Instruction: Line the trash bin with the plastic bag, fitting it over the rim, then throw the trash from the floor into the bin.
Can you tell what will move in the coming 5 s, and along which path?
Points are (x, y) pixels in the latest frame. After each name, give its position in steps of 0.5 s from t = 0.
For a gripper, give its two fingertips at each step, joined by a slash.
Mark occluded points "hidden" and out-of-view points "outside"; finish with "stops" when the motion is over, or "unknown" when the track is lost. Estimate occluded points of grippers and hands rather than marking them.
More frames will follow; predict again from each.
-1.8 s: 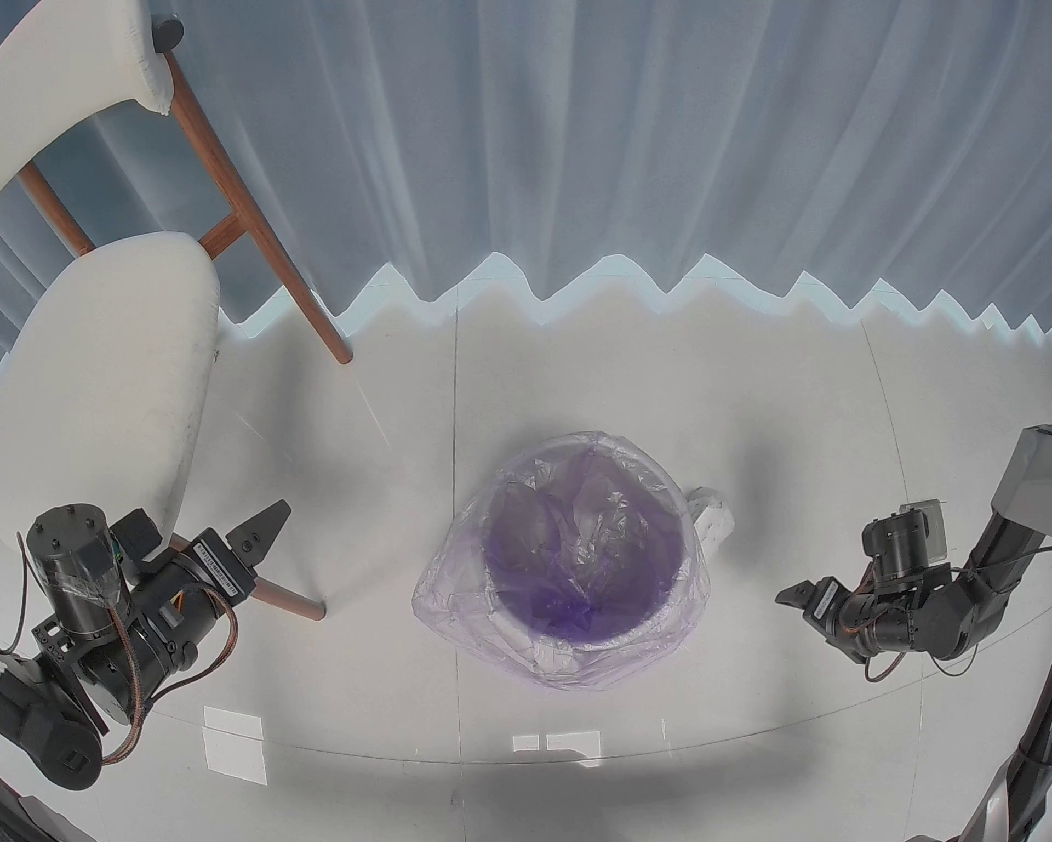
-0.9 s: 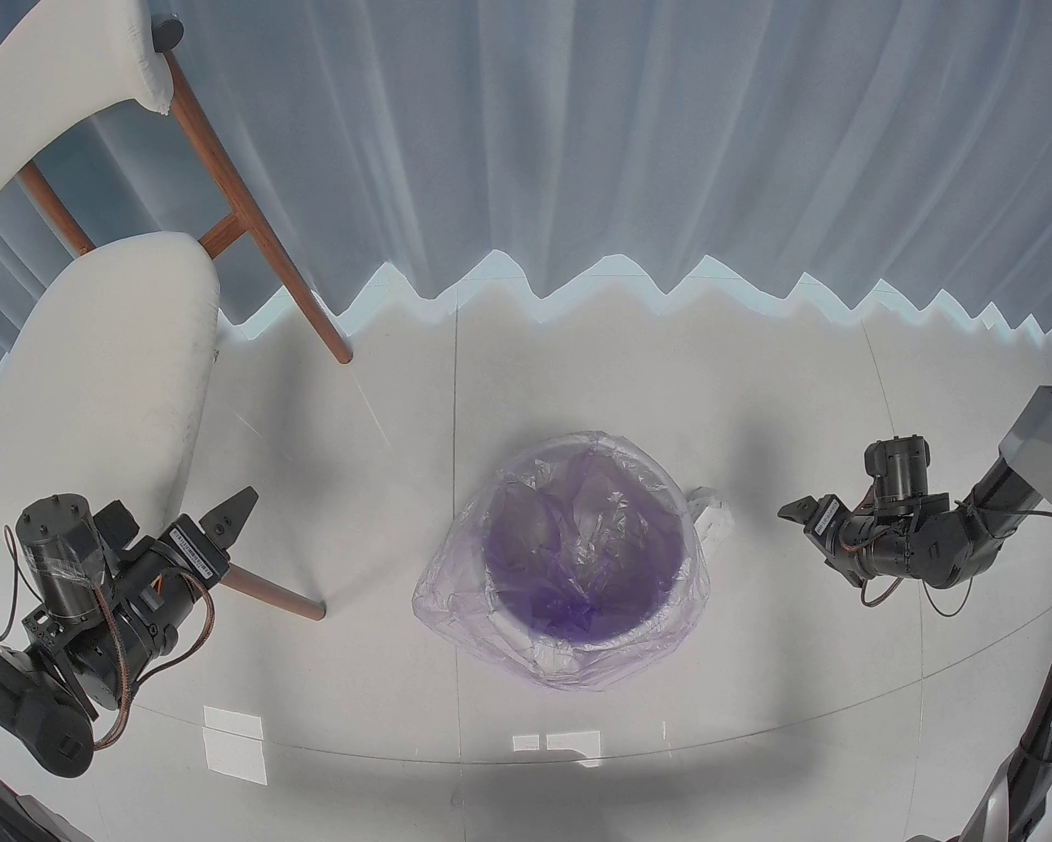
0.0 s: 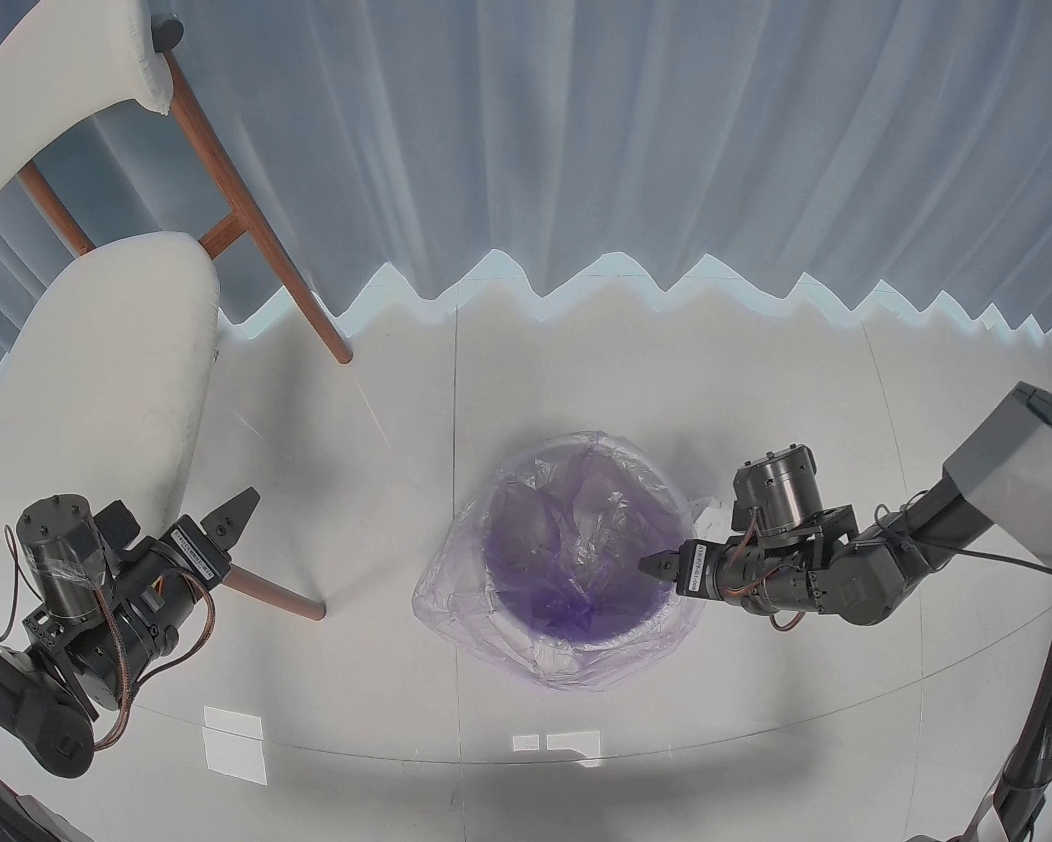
white round trash bin: (580, 551) (579, 554) (620, 503) (661, 452) (666, 455) (671, 456) (672, 446) (681, 419) (707, 403) (677, 502) (677, 531)
purple plastic bag: (565, 561) (564, 564) (598, 510) (633, 456) (637, 458) (639, 459) (642, 449) (656, 419) (687, 411) (653, 513) (650, 544)
robot's left gripper: (201, 543)/(254, 496) (197, 543)/(250, 496) (212, 534)/(266, 489) (340, 562)/(394, 517) (479, 568)/(528, 521) (522, 604)/(581, 567) (509, 592)/(566, 553) (457, 587)/(507, 542) (433, 624)/(485, 583) (363, 625)/(390, 579) (384, 638)/(398, 605)
robot's right gripper: (647, 568)/(719, 580) (644, 585)/(664, 588) (672, 591)/(681, 596) (722, 528)/(729, 539) (756, 530)/(762, 542) (739, 545)/(746, 557) (746, 537)/(752, 550) (762, 515)/(767, 529) (779, 503)/(783, 518) (771, 579)/(779, 587) (769, 619)/(777, 623)

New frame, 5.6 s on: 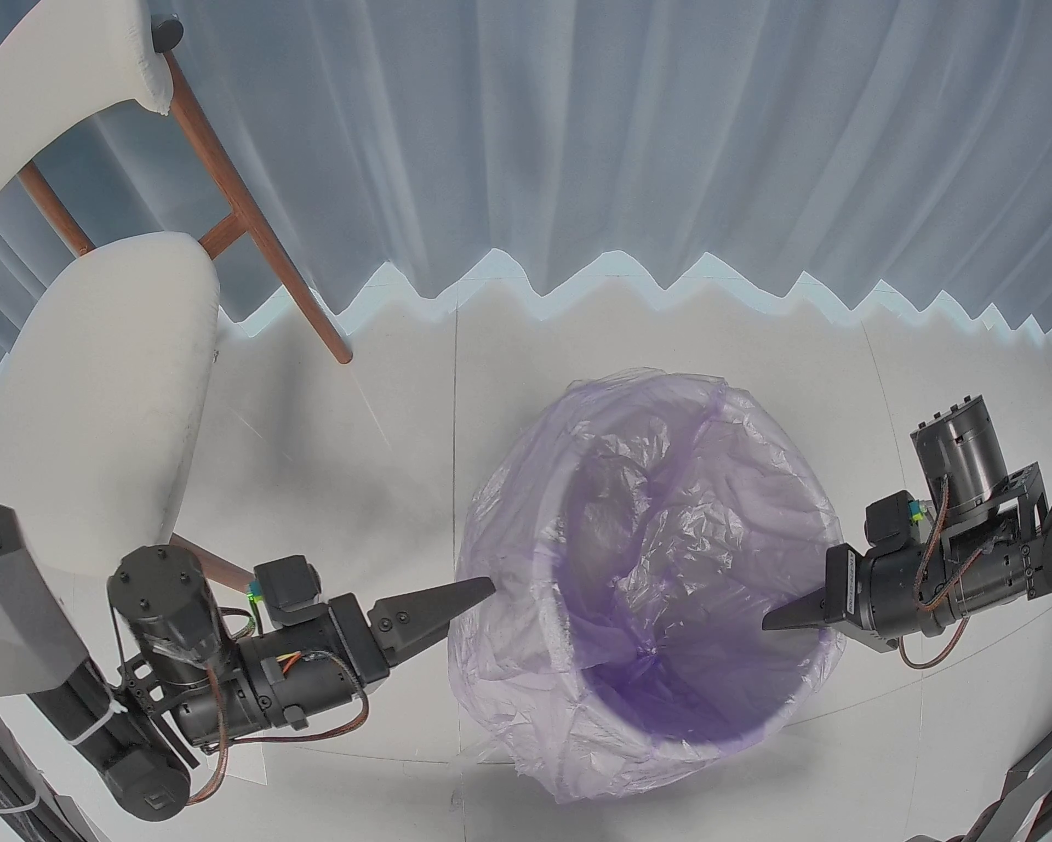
white round trash bin: (677, 567) (690, 562) (694, 567) (702, 562) (674, 551) (640, 593) (625, 603) (603, 634) (592, 630) (577, 631) (561, 638)
purple plastic bag: (646, 581) (659, 576) (664, 579) (687, 569) (672, 556) (639, 597) (629, 599) (621, 631) (616, 625) (607, 619) (599, 621)
robot's left gripper: (451, 624)/(487, 589) (383, 616)/(421, 579) (369, 620)/(405, 581) (341, 580)/(369, 547) (439, 596)/(523, 596) (482, 605)/(571, 605) (522, 612)/(533, 612) (493, 596)/(504, 596) (481, 592)/(492, 591) (451, 589)/(462, 588) (431, 604)/(442, 603)
robot's right gripper: (769, 626)/(778, 630) (779, 630)/(786, 634) (789, 632)/(795, 636) (792, 610)/(801, 614) (774, 586)/(785, 589) (740, 614)/(752, 614) (723, 615)/(765, 617) (723, 622)/(814, 628) (724, 594)/(810, 610) (731, 531)/(806, 561) (752, 485)/(819, 522)

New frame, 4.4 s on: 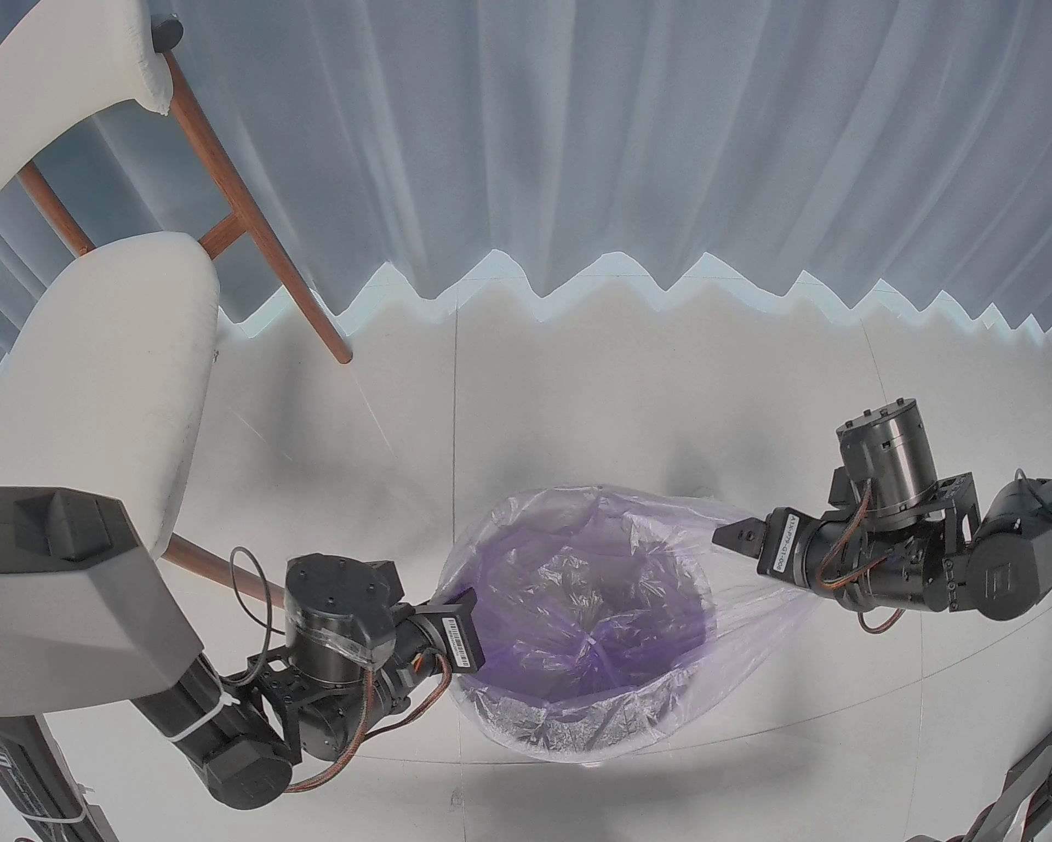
white round trash bin: (580, 630) (564, 636) (550, 641) (548, 638) (547, 636) (552, 644) (540, 694) (531, 724) (535, 724) (544, 725) (558, 738)
purple plastic bag: (608, 618) (601, 620) (595, 622) (594, 622) (592, 622) (604, 631) (585, 689) (566, 723) (564, 722) (572, 723) (583, 728)
robot's left gripper: (461, 595)/(473, 594) (432, 603)/(443, 602) (428, 604)/(440, 603) (425, 601)/(436, 600) (425, 600)/(436, 600) (430, 587)/(439, 587) (410, 589)/(414, 596) (422, 608)/(426, 615) (432, 608)/(436, 615) (441, 610)/(445, 617) (452, 623)/(456, 632)
robot's right gripper: (721, 541)/(799, 569) (751, 489)/(819, 525) (739, 508)/(798, 544) (760, 487)/(808, 518) (784, 472)/(830, 507) (851, 459)/(883, 503) (887, 480)/(900, 529) (843, 664)/(841, 695) (791, 688)/(800, 706) (754, 652)/(759, 692) (757, 624)/(756, 628)

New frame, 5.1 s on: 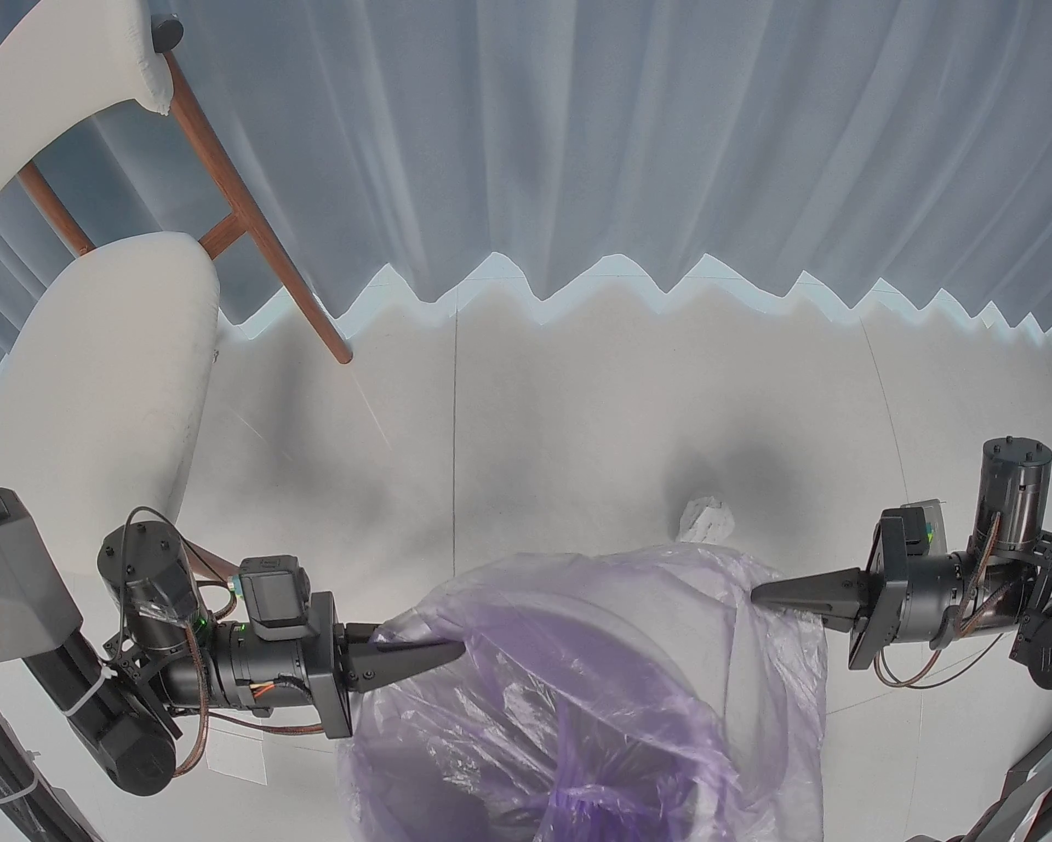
white round trash bin: (561, 742) (554, 745) (548, 747) (546, 723) (547, 640) (548, 557) (549, 492) (552, 502) (554, 511) (552, 510) (542, 511)
purple plastic bag: (585, 728) (580, 732) (574, 734) (570, 715) (568, 637) (566, 560) (564, 501) (567, 514) (570, 528) (569, 521) (561, 523)
robot's left gripper: (455, 636)/(459, 645) (452, 666)/(455, 677) (439, 643)/(441, 653) (435, 626)/(438, 636) (411, 548)/(417, 549) (396, 469)/(400, 462) (401, 470)/(404, 463) (405, 481)/(409, 474) (401, 472)/(405, 465) (404, 472)/(407, 465) (394, 475)/(397, 468)
robot's right gripper: (759, 602)/(758, 606) (756, 576)/(756, 581) (761, 595)/(761, 599) (763, 565)/(774, 633) (813, 580)/(820, 648) (791, 579)/(803, 640) (753, 510)/(765, 569) (750, 530)/(755, 550) (769, 589)/(770, 591) (782, 575)/(784, 582) (812, 600)/(827, 650)

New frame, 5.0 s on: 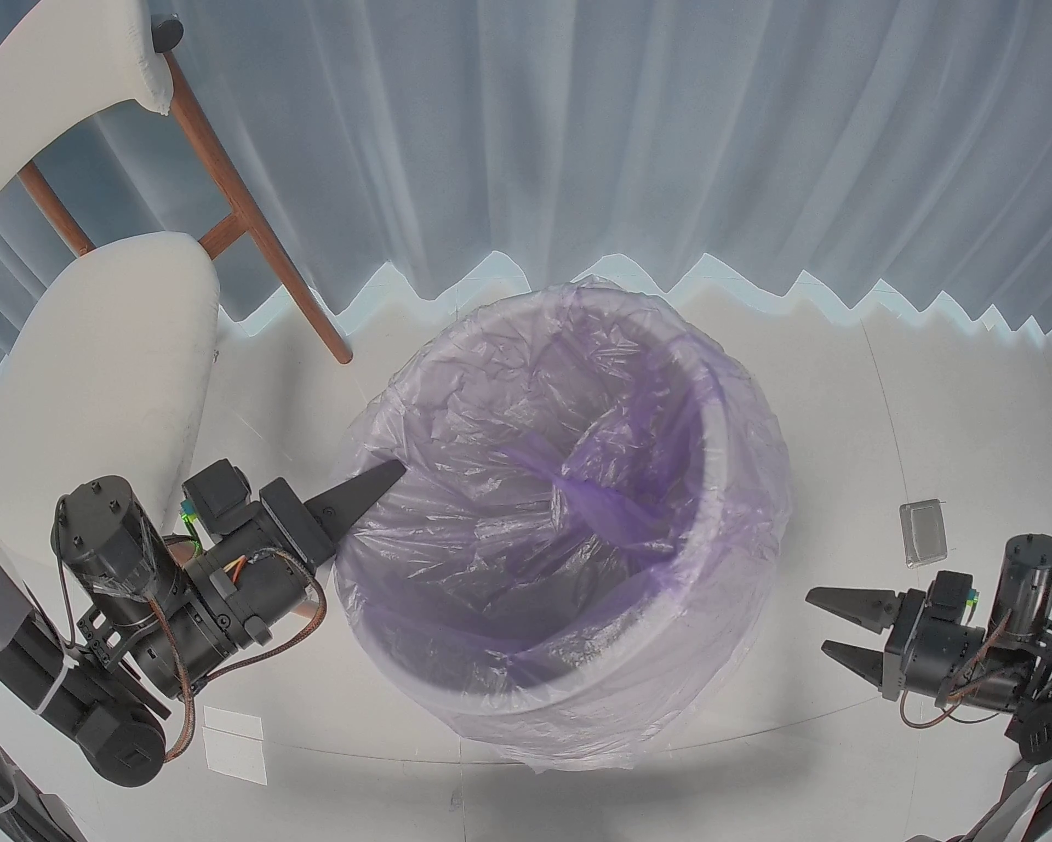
white round trash bin: (542, 511) (518, 485) (537, 503) (557, 510) (557, 490) (542, 470) (541, 426) (540, 383) (538, 362) (536, 357) (541, 369)
purple plastic bag: (561, 523) (528, 495) (546, 516) (565, 525) (562, 497) (549, 477) (548, 434) (546, 391) (546, 369) (547, 363) (549, 375)
robot's left gripper: (394, 475)/(397, 468) (366, 479)/(371, 470) (394, 513)/(399, 504) (412, 526)/(418, 516) (416, 524)/(422, 515) (401, 496)/(405, 486) (398, 445)/(400, 434) (399, 420)/(399, 407) (387, 418)/(386, 406) stops
robot's right gripper: (812, 600)/(827, 650) (818, 655)/(849, 640) (765, 618)/(814, 553) (715, 565)/(768, 502) (738, 552)/(741, 548) (744, 630)/(746, 627) (696, 621)/(720, 647) (621, 537)/(645, 596) (635, 531)/(636, 535) (671, 574)/(672, 577) (672, 566)/(686, 586)

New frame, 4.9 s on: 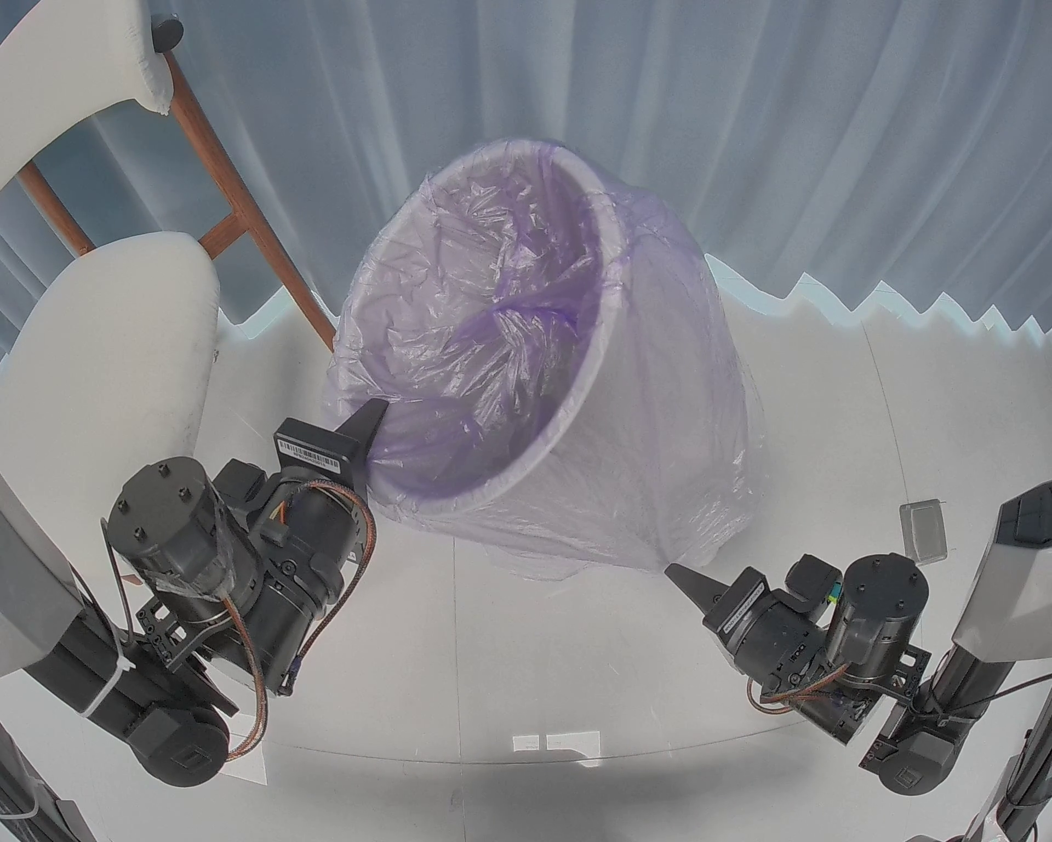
white round trash bin: (537, 357) (554, 416) (557, 478) (560, 540) (556, 564) (551, 579) (546, 594) (545, 635) (543, 663) (541, 672) (561, 669)
purple plastic bag: (547, 363) (557, 423) (559, 485) (562, 547) (558, 569) (554, 580) (549, 592) (549, 631) (548, 658) (546, 667) (562, 664)
robot's left gripper: (382, 418)/(382, 405) (407, 441)/(413, 432) (449, 484)/(458, 478) (458, 530)/(467, 527) (431, 548)/(486, 524) (398, 534)/(469, 500) (332, 505)/(404, 465) (287, 521)/(339, 522) (277, 538)/(337, 557) (274, 538)/(336, 556) (269, 533)/(330, 551)
robot's right gripper: (674, 573)/(678, 579) (728, 600)/(751, 648) (783, 574)/(793, 629) (790, 569)/(798, 625) (789, 569)/(797, 625) (787, 573)/(796, 627) (705, 532)/(733, 575) (632, 592)/(636, 594) (612, 658)/(616, 659) (566, 674)/(570, 675) (578, 641)/(583, 641)

